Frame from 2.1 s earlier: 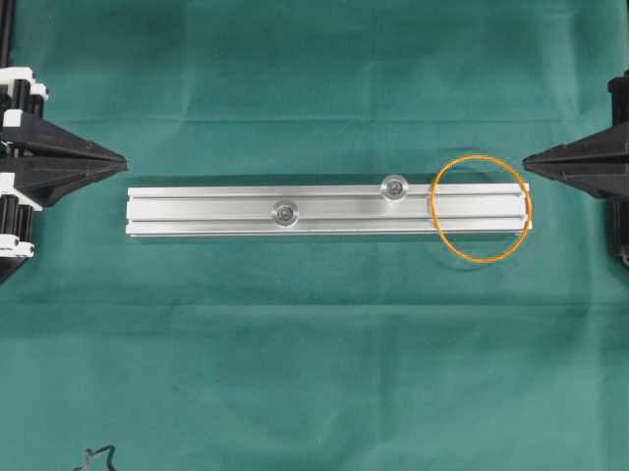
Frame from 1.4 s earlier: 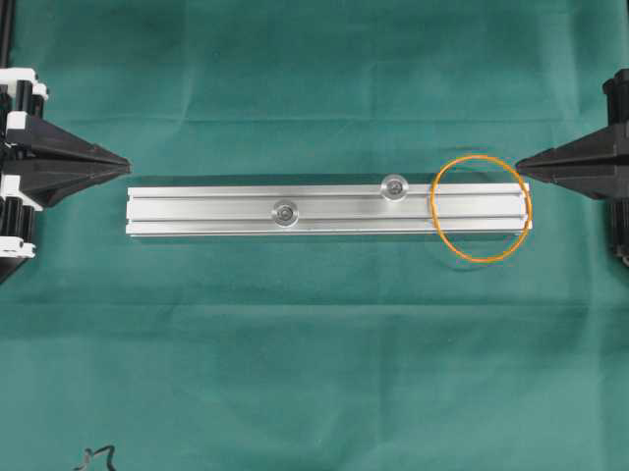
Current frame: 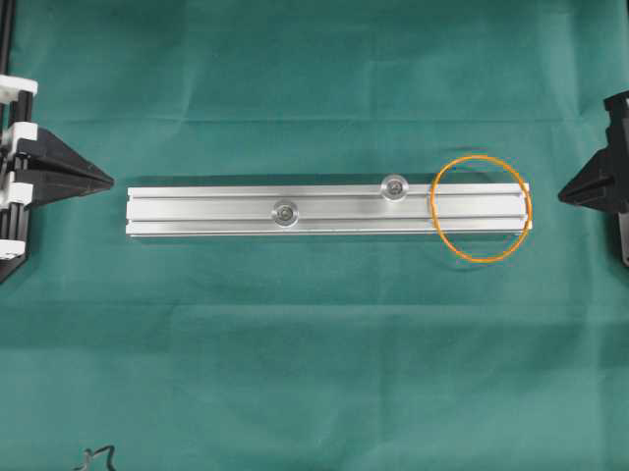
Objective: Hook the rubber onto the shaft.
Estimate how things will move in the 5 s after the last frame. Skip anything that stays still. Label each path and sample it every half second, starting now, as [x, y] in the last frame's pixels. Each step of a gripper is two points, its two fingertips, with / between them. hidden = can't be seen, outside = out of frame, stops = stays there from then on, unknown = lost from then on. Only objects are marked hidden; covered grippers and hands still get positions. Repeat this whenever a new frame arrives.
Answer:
robot's right gripper: [562, 202]/[562, 200] [597, 202]/[597, 200] [600, 200]/[600, 198] [607, 221]/[608, 176] [604, 230]/[607, 158] [594, 230]/[598, 159] [537, 232]/[541, 160] [504, 233]/[508, 161] [502, 233]/[506, 161] [496, 247]/[498, 178] [485, 265]/[487, 199]

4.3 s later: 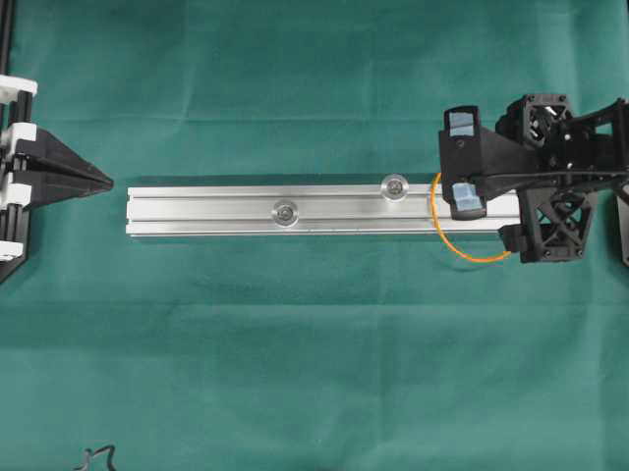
orange rubber band: [481, 208] [481, 208] [481, 208] [481, 208] [481, 208] [481, 208] [481, 208] [481, 209] [481, 210] [493, 185] [492, 178]
robot's right gripper: [498, 236]/[501, 165] [487, 260]/[490, 193] [479, 278]/[480, 214] [482, 299]/[483, 238] [481, 299]/[483, 239] [481, 282]/[482, 252] [481, 267]/[481, 263] [483, 267]/[483, 262] [490, 256]/[490, 251] [511, 229]/[511, 224] [511, 226]/[511, 221]

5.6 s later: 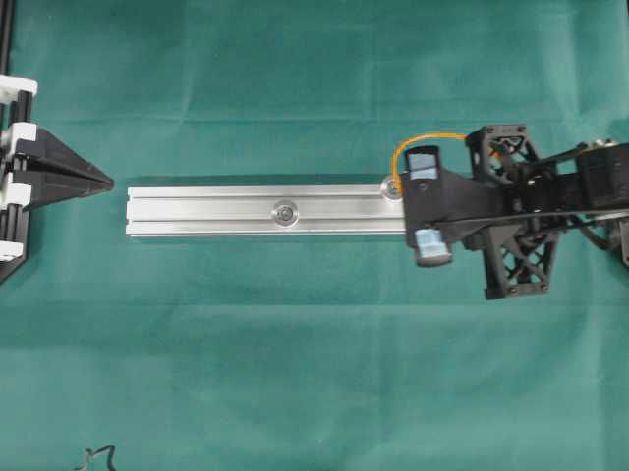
orange rubber band: [449, 182] [412, 181] [407, 181] [402, 184] [397, 193] [396, 199] [395, 205] [396, 214] [396, 223] [401, 233] [406, 240]
robot's right gripper: [462, 229]/[462, 224] [425, 226]/[425, 221] [423, 225]/[423, 220] [413, 232]/[413, 227] [408, 236]/[408, 231] [406, 236]/[406, 232] [407, 243]/[407, 238] [408, 255]/[408, 250] [409, 263]/[409, 258] [410, 280]/[409, 275] [414, 298]/[414, 293]

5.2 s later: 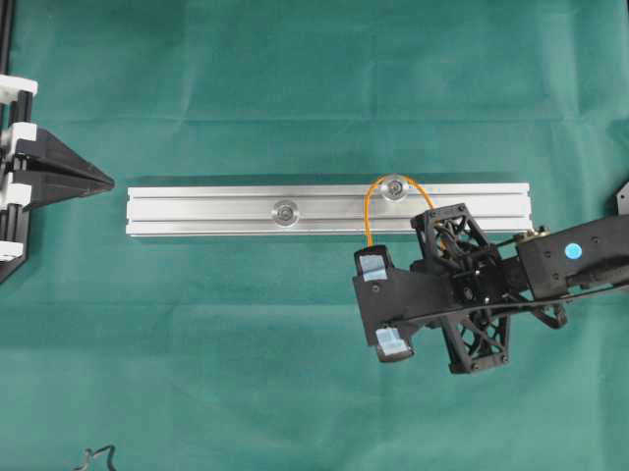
orange rubber band: [408, 242] [408, 243] [406, 243] [402, 242] [402, 242] [391, 236] [364, 222] [352, 211] [346, 203] [341, 200] [336, 197]
robot's right gripper: [416, 303]/[415, 298] [417, 307]/[416, 302] [413, 308]/[414, 303] [395, 313]/[397, 309] [390, 314]/[393, 311] [373, 308]/[377, 305] [317, 275]/[321, 273] [299, 253]/[303, 251] [294, 240]/[298, 238] [274, 229]/[278, 228] [264, 228]/[268, 227]

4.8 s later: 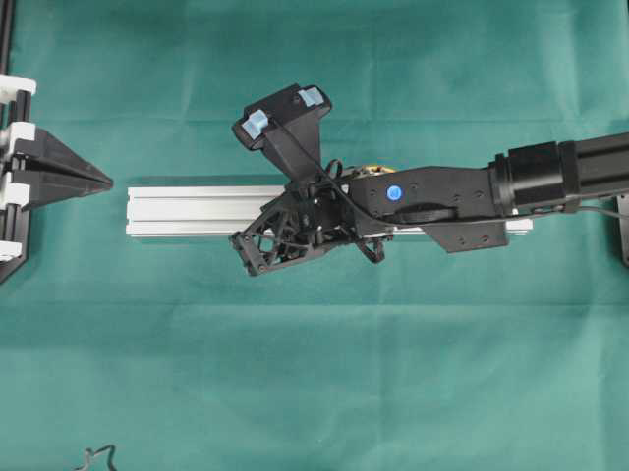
robot's right gripper: [271, 229]/[275, 228] [260, 224]/[264, 222] [260, 225]/[264, 223] [256, 224]/[260, 223] [255, 225]/[259, 224] [256, 234]/[260, 232] [260, 242]/[264, 241] [285, 243]/[289, 241] [305, 240]/[309, 239] [294, 245]/[318, 234] [281, 250]/[331, 227]

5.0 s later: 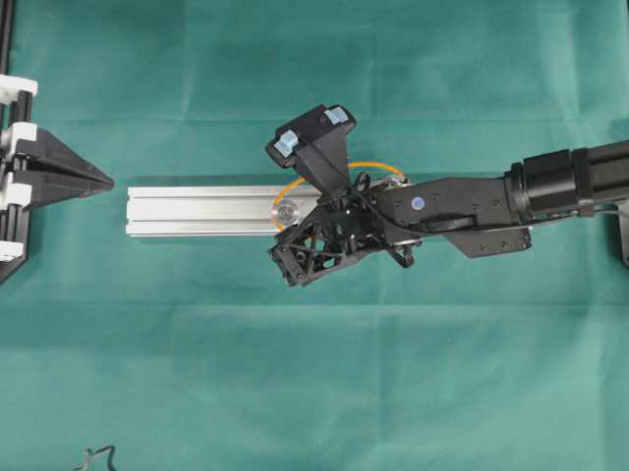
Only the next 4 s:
robot's right gripper: [281, 250]/[331, 227] [280, 247]/[330, 223] [293, 228]/[345, 201] [305, 211]/[360, 185] [308, 214]/[359, 182] [330, 219]/[359, 162] [333, 221]/[356, 161] [358, 212]/[378, 153] [404, 204]/[419, 143]

